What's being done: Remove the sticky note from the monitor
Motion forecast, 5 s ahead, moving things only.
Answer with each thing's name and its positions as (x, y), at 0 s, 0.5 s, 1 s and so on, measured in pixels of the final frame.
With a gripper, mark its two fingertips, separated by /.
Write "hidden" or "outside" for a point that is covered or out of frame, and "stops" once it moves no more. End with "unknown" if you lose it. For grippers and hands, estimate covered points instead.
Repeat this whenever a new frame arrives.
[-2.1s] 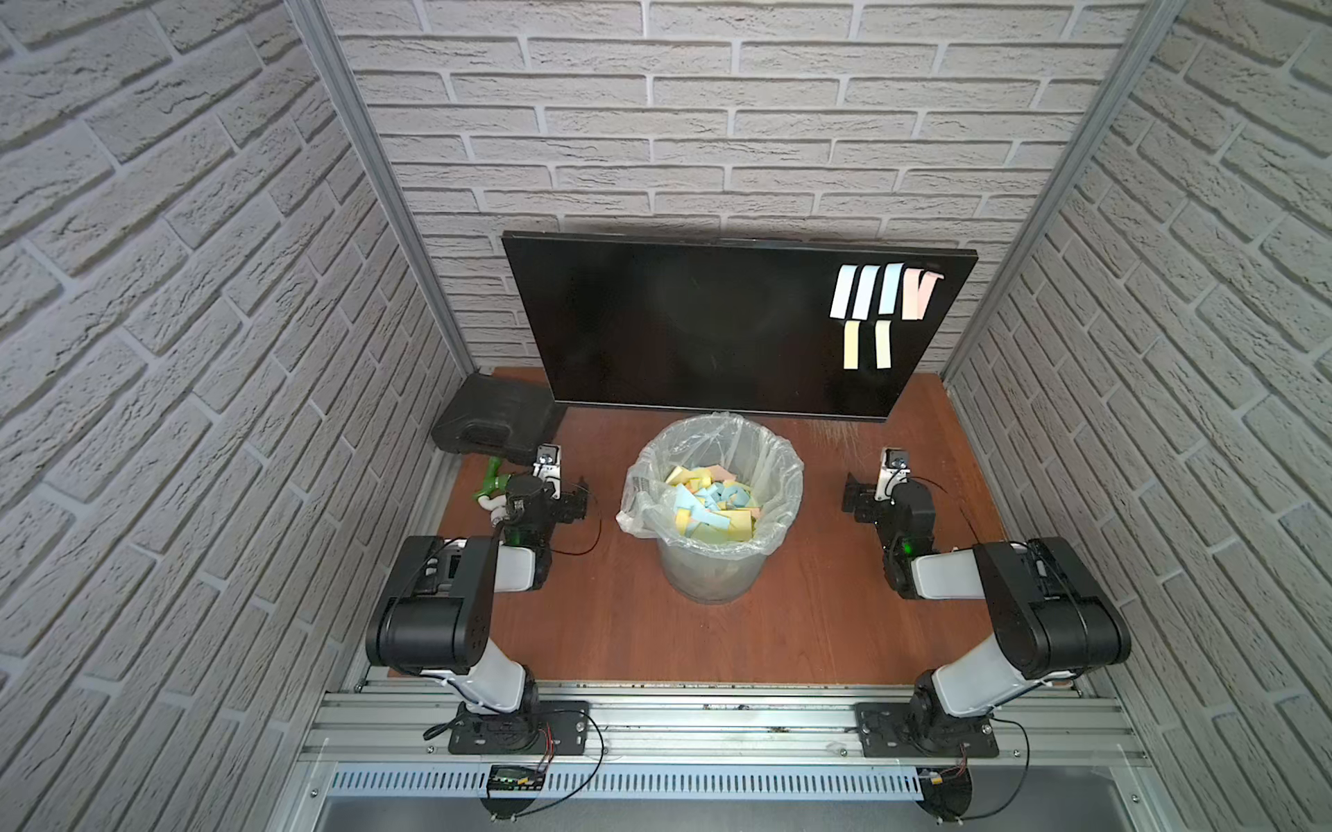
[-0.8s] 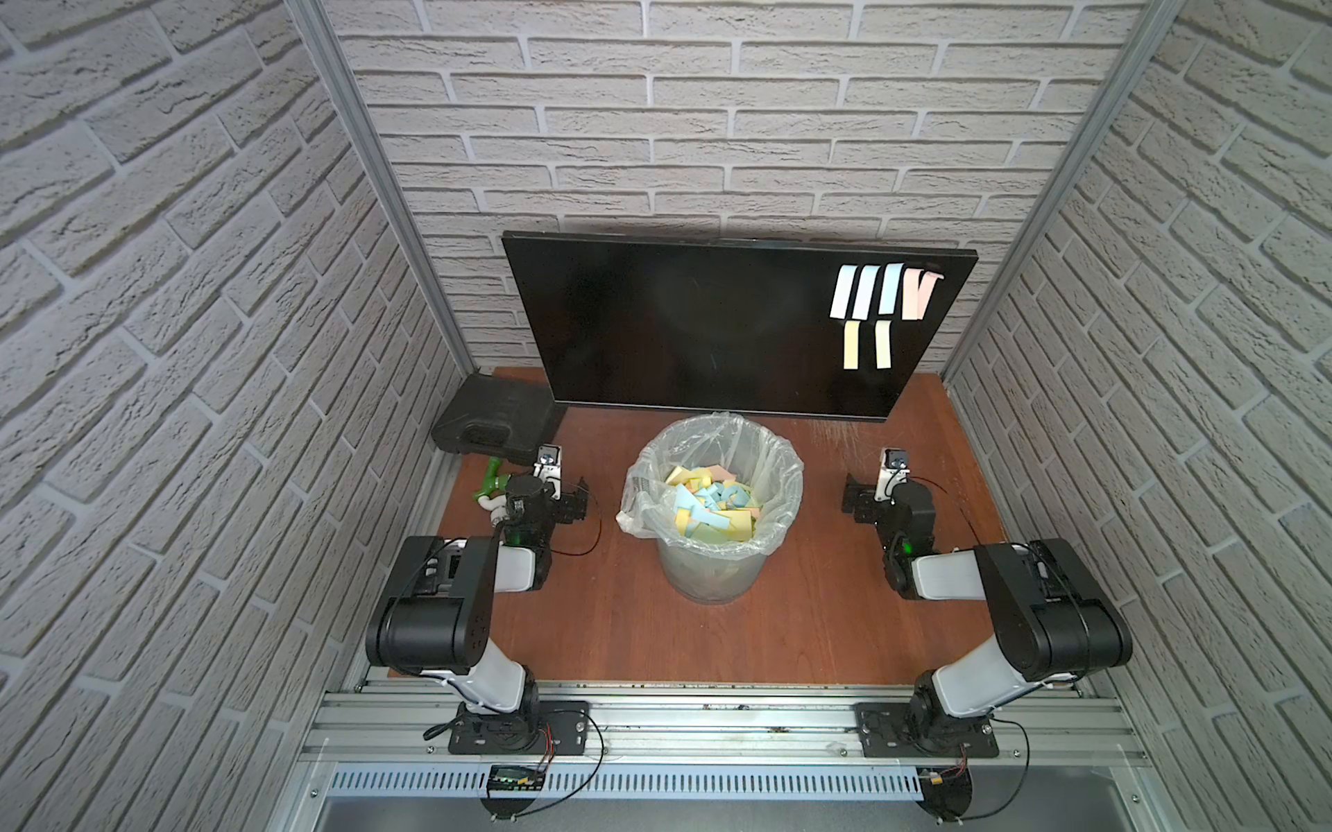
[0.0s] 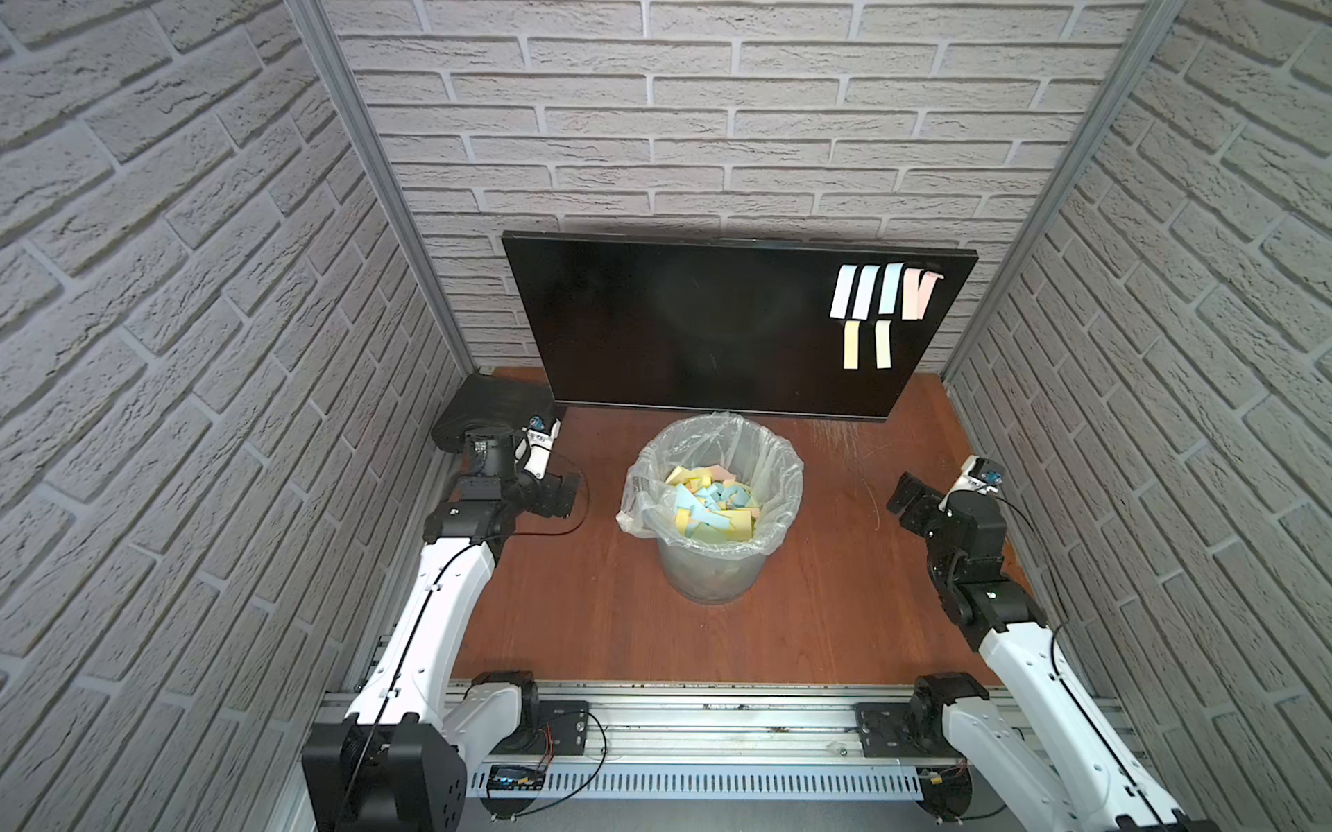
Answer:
left gripper: (576, 478)/(572, 497) (587, 503)/(576, 524) (618, 485)/(608, 508) (651, 451)/(643, 472) (660, 448)/(651, 469) stops
right gripper: (903, 474)/(897, 487) (901, 495)/(899, 508) (897, 501)/(899, 512) (903, 497)/(905, 510) (911, 490)/(913, 501) (916, 474)/(916, 487) (905, 414)/(907, 424) (920, 341)/(918, 352) (923, 313)/(920, 324) (928, 295)/(920, 307) (927, 298)/(919, 307)

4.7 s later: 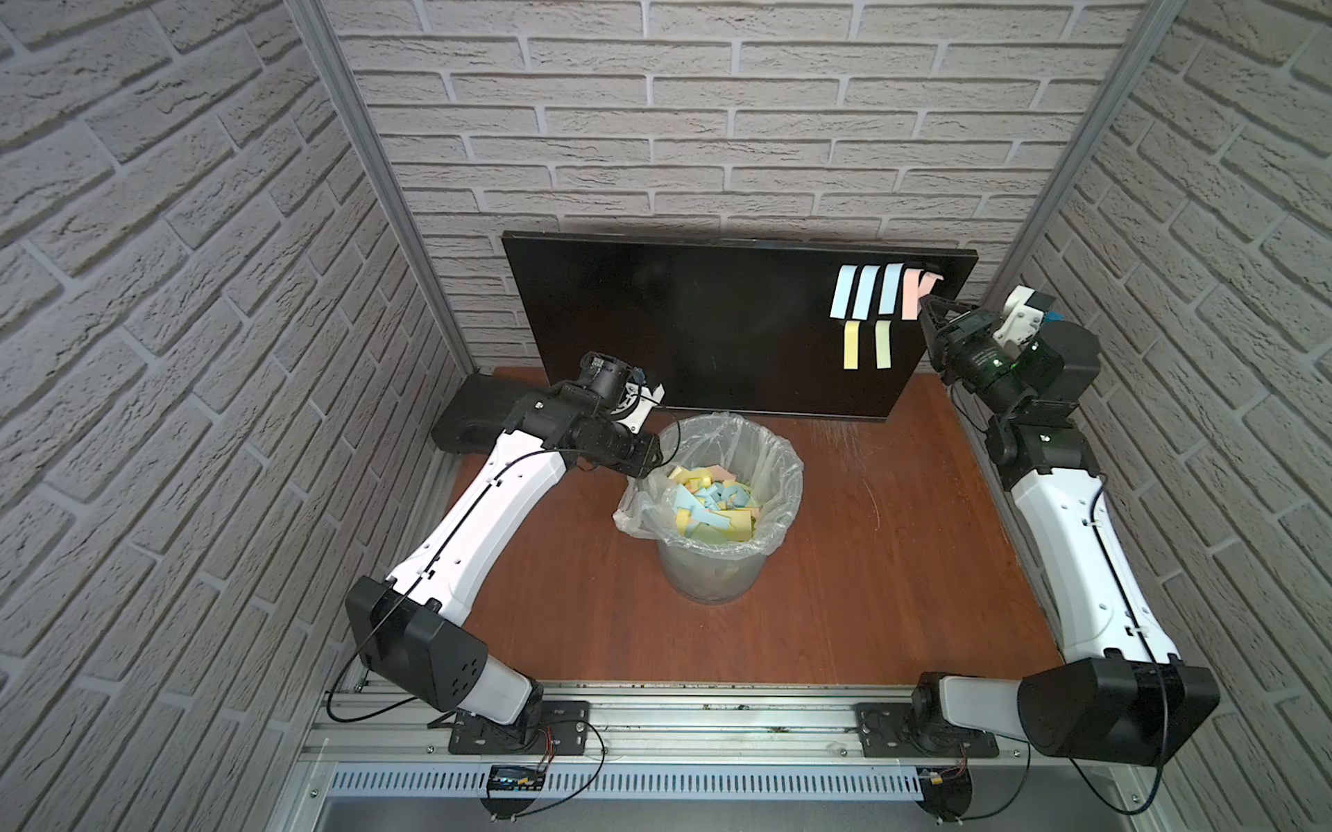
curled pink sticky note: (928, 289) (928, 291) (928, 290) (928, 289) (927, 290) (927, 292) (929, 316) (924, 427) (908, 615) stops
right gripper: (928, 295)/(920, 306) (926, 300)/(918, 308) (926, 296)/(919, 303) (927, 293)/(921, 300) (927, 298)/(921, 305) (929, 305)/(925, 310) (943, 308)/(939, 314) (951, 338)/(947, 345) (947, 399)/(943, 408) (922, 555)/(920, 563) (911, 577)/(908, 588)

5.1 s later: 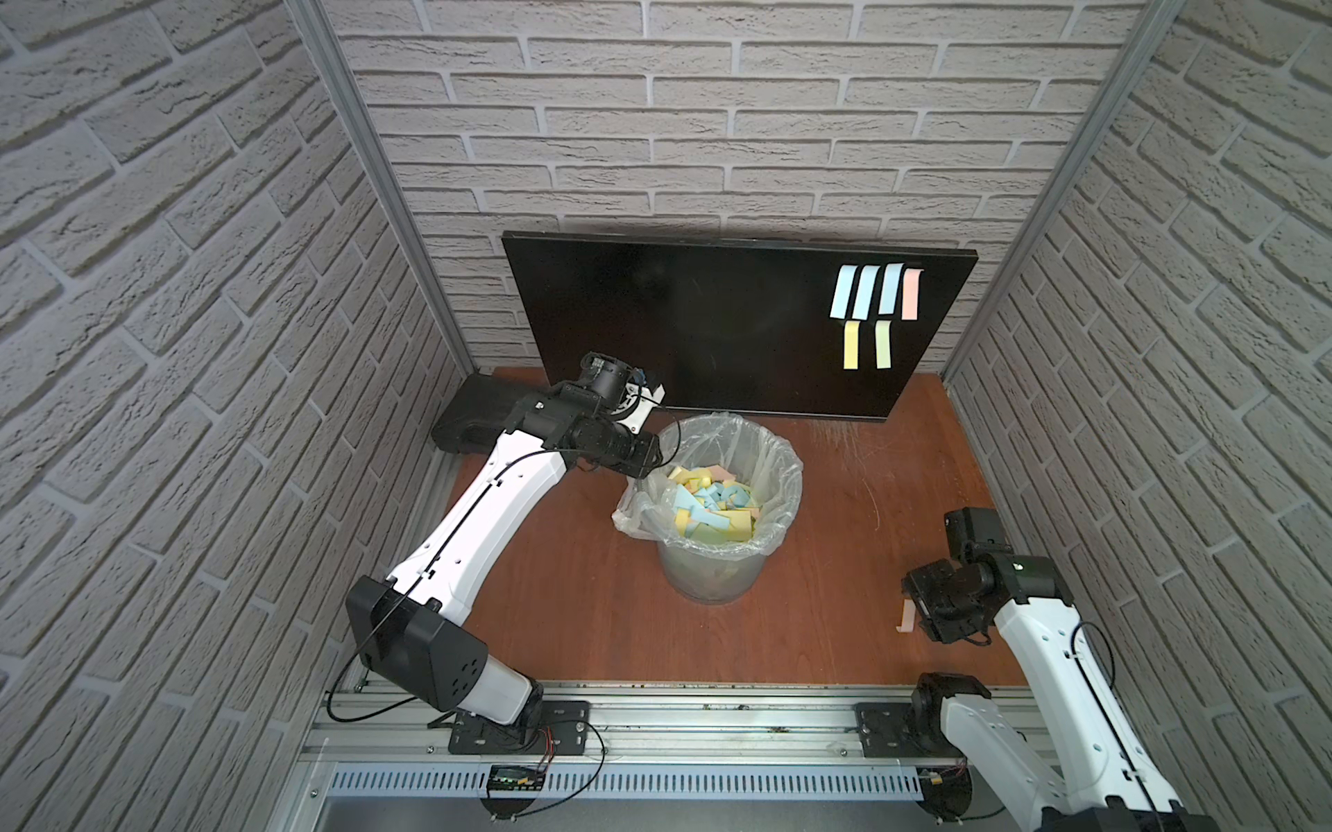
curled pink sticky note: (907, 616) (907, 616) (907, 616) (905, 608) (893, 575) (862, 467) (757, 444) (708, 476) (697, 497) stops
right gripper: (907, 582)/(905, 595) (902, 581)/(907, 599) (902, 588)/(907, 601) (903, 591)/(907, 599) (902, 571)/(904, 578) (878, 469)/(877, 475) (772, 442)/(771, 448) (715, 462)/(717, 469) (699, 477)/(701, 485) stops

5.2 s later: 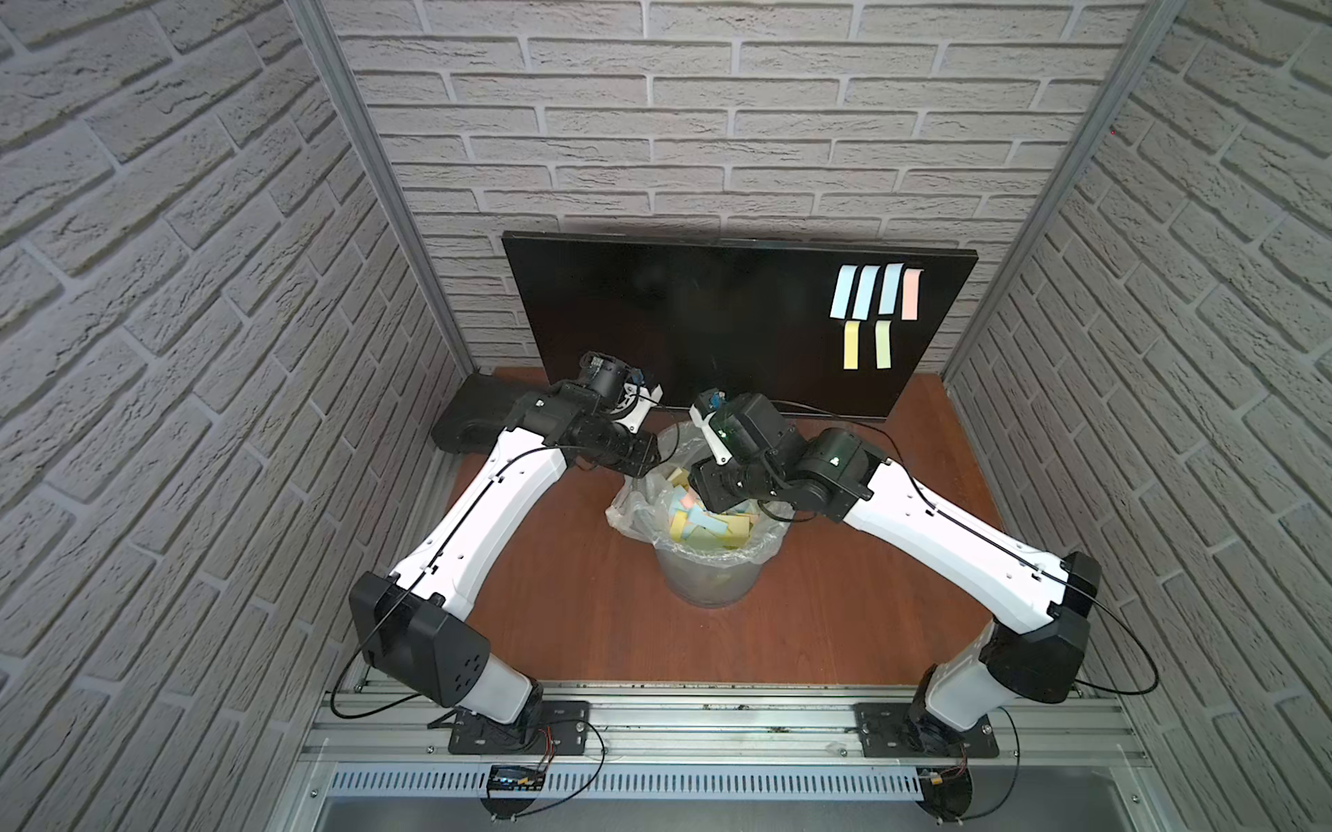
curled pink sticky note: (693, 501) hidden (699, 530) stops
right gripper: (691, 476)/(695, 487) (664, 487)/(670, 499) (707, 461)/(710, 471) (761, 431)/(761, 441) (864, 379)/(864, 388) (908, 332)/(905, 340) (913, 311)/(905, 316) (923, 307)/(915, 313) (930, 307)/(921, 314) (920, 307)/(912, 316) (918, 296)/(912, 306)

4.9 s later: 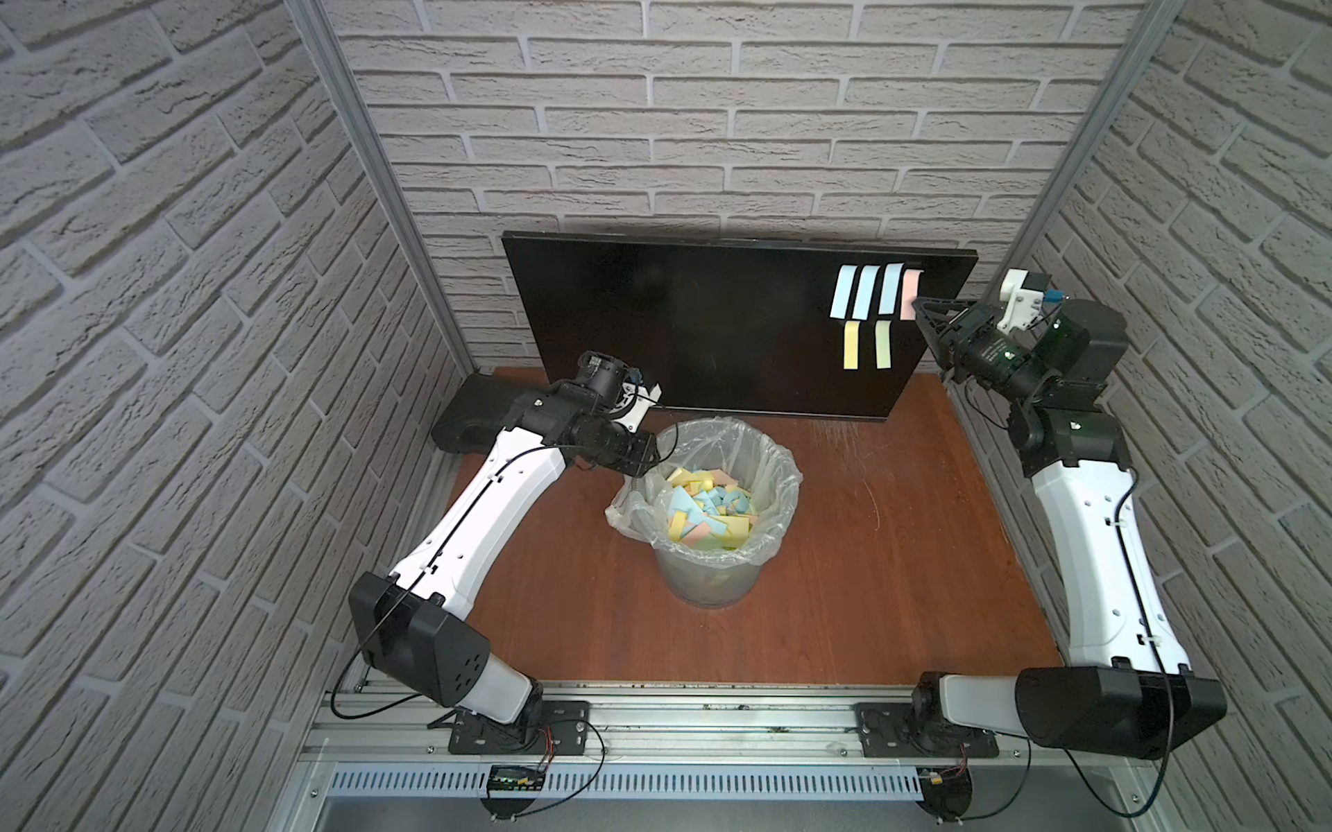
straight pink sticky note: (909, 293) (907, 293) (914, 291) (887, 325) (789, 410) (722, 483) stops
right gripper: (920, 295)/(914, 306) (912, 297)/(905, 306) (918, 300)/(914, 306) (891, 334)/(888, 340) (799, 414)/(797, 420) (726, 485)/(728, 493) (712, 485)/(716, 497) (708, 481)/(714, 494) (783, 417)/(782, 428) (870, 369)/(866, 379) (893, 318)/(887, 327)

